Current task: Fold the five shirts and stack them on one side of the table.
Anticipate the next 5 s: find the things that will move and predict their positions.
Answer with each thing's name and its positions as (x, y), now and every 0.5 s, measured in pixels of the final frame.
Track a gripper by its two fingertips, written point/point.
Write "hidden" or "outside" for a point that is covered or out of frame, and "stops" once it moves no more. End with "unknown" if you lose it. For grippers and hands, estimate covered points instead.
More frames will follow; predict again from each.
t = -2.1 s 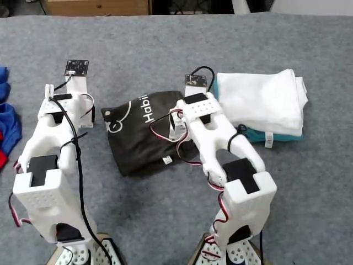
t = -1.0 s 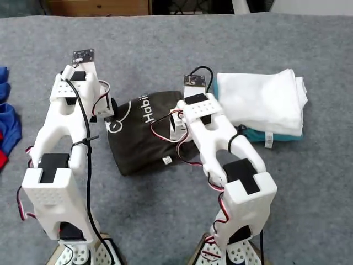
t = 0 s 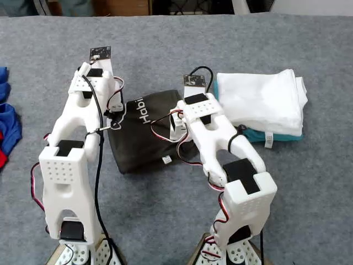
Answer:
dark olive printed shirt: (152, 132) (156, 116) (204, 77) (244, 86) (266, 95) (263, 101) stops
red printed shirt: (2, 156) (2, 156) (2, 156) (2, 156) (2, 156) (2, 156) (2, 156) (2, 153) (2, 140) (16, 132) (76, 162)
left gripper: (117, 113)/(113, 116) (119, 92)/(115, 94) (159, 57)/(155, 60) (203, 66)/(199, 68) (227, 70)/(219, 72) (188, 60)/(175, 63) outside outside outside outside (134, 180)/(129, 181)
right gripper: (190, 140)/(195, 139) (191, 124)/(196, 123) (248, 95)/(253, 95) (284, 106)/(288, 106) (304, 113)/(312, 115) (296, 113)/(310, 115) (264, 110)/(279, 110) (239, 111)/(255, 108) (233, 113)/(249, 110) stops

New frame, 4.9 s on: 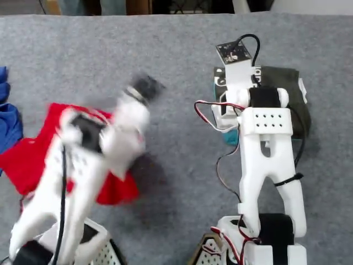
red printed shirt: (67, 157) (96, 171) (98, 172) (99, 171) (121, 166) (127, 166) stops
left gripper: (127, 168)/(121, 168) (120, 182)/(114, 191) (60, 161)/(53, 167) (35, 177)/(26, 166) (40, 171)/(23, 149) (47, 165)/(28, 141) (52, 159)/(36, 136) (55, 158)/(38, 135) (53, 156)/(43, 144) (52, 155)/(47, 150) (52, 155)/(47, 151)
right gripper: (232, 115)/(247, 112) (205, 117)/(220, 112) (149, 128)/(161, 121) (134, 135)/(140, 131) (178, 135)/(183, 133) (192, 131)/(200, 128) (196, 124)/(208, 120) (182, 115)/(196, 111) (177, 113)/(191, 109) (178, 114)/(188, 111) (179, 114)/(184, 113)

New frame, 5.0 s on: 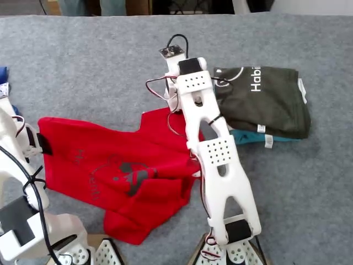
red printed shirt: (128, 167) (127, 166) (129, 164) (129, 162) (129, 162) (129, 163) (125, 156) stops
left gripper: (52, 155)/(47, 151) (50, 149)/(46, 146) (55, 129)/(45, 129) (61, 106)/(42, 111) (63, 107)/(44, 113) (60, 128)/(49, 128) (49, 108)/(46, 109) (48, 115)/(44, 115) (48, 137)/(41, 136) (40, 122)/(25, 129) (59, 106)/(44, 119)
right gripper: (179, 114)/(184, 113) (172, 108)/(177, 106) (178, 102)/(182, 101) stops

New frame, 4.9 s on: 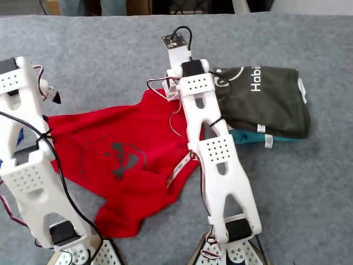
red printed shirt: (124, 155) (124, 155) (124, 156) (119, 150) (107, 135) (112, 118) (98, 85) (109, 91) (128, 113) (128, 132) (127, 150)
left gripper: (60, 104)/(44, 118) (56, 112)/(45, 121) (52, 121)/(47, 123) (44, 98)/(40, 99) (24, 78)/(20, 80) (19, 91)/(15, 94) (2, 93)/(0, 98) outside (11, 152)/(9, 155) (33, 160)/(31, 165) (55, 169)/(52, 175)
right gripper: (178, 103)/(183, 101) (178, 103)/(183, 101) (178, 103)/(183, 101) (177, 101)/(181, 99) (169, 83)/(174, 81) (174, 36)/(179, 35) (185, 3)/(193, 2) (202, 0)/(212, 0) (203, 15)/(213, 15) (182, 53)/(190, 51) (162, 90)/(168, 88)

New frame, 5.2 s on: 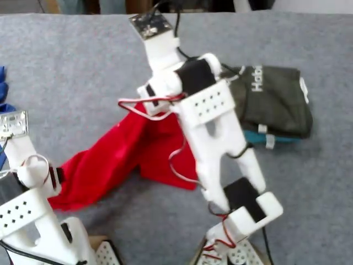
red printed shirt: (127, 157) (126, 159) (126, 158) (127, 154) (129, 150) (130, 149) (124, 145) (118, 140) (111, 135) stops
left gripper: (64, 172)/(61, 179) (61, 175)/(51, 180) (60, 175)/(45, 180) (58, 168)/(39, 174) (55, 160)/(34, 166) (71, 178)/(54, 173) (65, 164)/(49, 160) (52, 141)/(35, 141) (38, 117)/(21, 121) (45, 135)/(25, 139) (55, 160)/(32, 165)
right gripper: (153, 105)/(159, 103) (153, 110)/(159, 108) (151, 106)/(156, 103) (154, 98)/(160, 95) (160, 89)/(165, 86) stops

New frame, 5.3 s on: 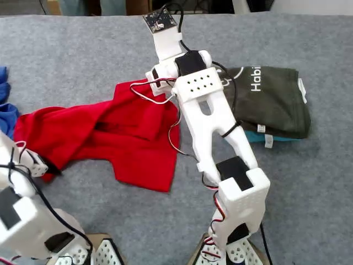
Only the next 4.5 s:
left gripper: (61, 175)/(36, 180) (57, 175)/(37, 182) (61, 177)/(37, 184) (54, 171)/(42, 172) (59, 176)/(36, 181) (57, 177)/(38, 180) (55, 173)/(43, 174) (53, 170)/(47, 168) (55, 172)/(50, 171) (39, 162)/(35, 163)

